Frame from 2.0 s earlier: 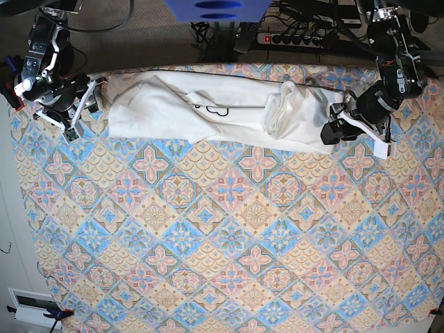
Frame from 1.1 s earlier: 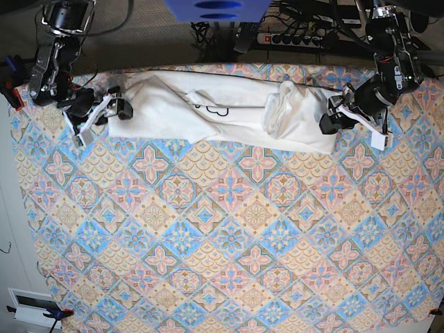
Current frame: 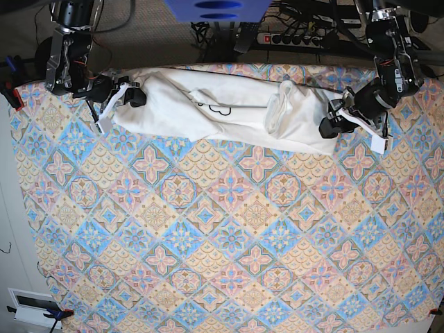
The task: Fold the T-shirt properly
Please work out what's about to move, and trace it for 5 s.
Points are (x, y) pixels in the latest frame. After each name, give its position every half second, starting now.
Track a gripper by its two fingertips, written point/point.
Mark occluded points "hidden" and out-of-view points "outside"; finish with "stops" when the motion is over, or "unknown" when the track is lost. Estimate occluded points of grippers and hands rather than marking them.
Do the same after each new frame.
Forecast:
white T-shirt: (225, 110) (189, 119) (172, 126) (205, 123) (221, 121) (219, 121) (219, 121) (218, 120) (218, 120) (218, 120) (216, 117)
robot's left gripper: (336, 128)/(320, 130) (338, 131)/(323, 134) (338, 129)/(323, 132) (342, 121)/(326, 124) (342, 118)/(326, 121) (341, 114)/(325, 118) (341, 115)/(325, 118) (316, 108)/(304, 108) (278, 96)/(278, 96) (252, 94)/(252, 94) (264, 108)/(263, 108)
robot's right gripper: (144, 93)/(141, 93) (99, 118)/(96, 118) (86, 130)/(83, 131) (154, 123)/(151, 126) (213, 120)/(211, 123) (236, 110)/(231, 119) (252, 114)/(246, 134) (246, 132)/(239, 151) (187, 168)/(187, 168) (183, 169)/(182, 170) (175, 138)/(174, 138)

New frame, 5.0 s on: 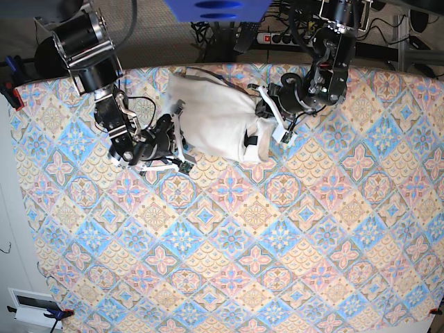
white T-shirt: (216, 117) (216, 131) (216, 145) (215, 148) (214, 151) (182, 173) (156, 188) (150, 188) (148, 188) (152, 190) (161, 195)
robot's left gripper: (264, 108)/(263, 108) (249, 167)/(249, 167) (253, 187)/(252, 187) (315, 154)/(314, 154) (314, 144)/(313, 144) (313, 141)/(312, 141) stops
robot's right gripper: (175, 138)/(174, 138) (160, 127)/(160, 127) (194, 111)/(193, 111) (246, 127)/(246, 128) (236, 119)/(235, 119) (182, 144)/(182, 144) (155, 147)/(155, 147) (118, 147)/(118, 148) (117, 143)/(116, 144) (136, 138)/(135, 138) (159, 143)/(159, 143)

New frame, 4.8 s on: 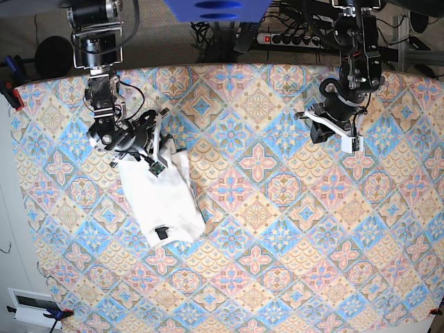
robot's left gripper: (312, 138)/(311, 138) (312, 138)/(311, 138) (312, 137)/(311, 137) (312, 134)/(311, 134) (312, 133)/(311, 134) (312, 134)/(311, 134) (316, 131)/(315, 131) (340, 92)/(340, 92) (347, 48)/(347, 48) (338, 14)/(337, 14) (306, 10)/(305, 10)
robot's right gripper: (152, 139)/(152, 139) (157, 153)/(157, 154) (165, 153)/(165, 153) (163, 160)/(163, 160) (162, 175)/(162, 175) (166, 153)/(166, 153) (159, 158)/(158, 158) (121, 84)/(120, 85) (119, 40)/(119, 40) outside outside

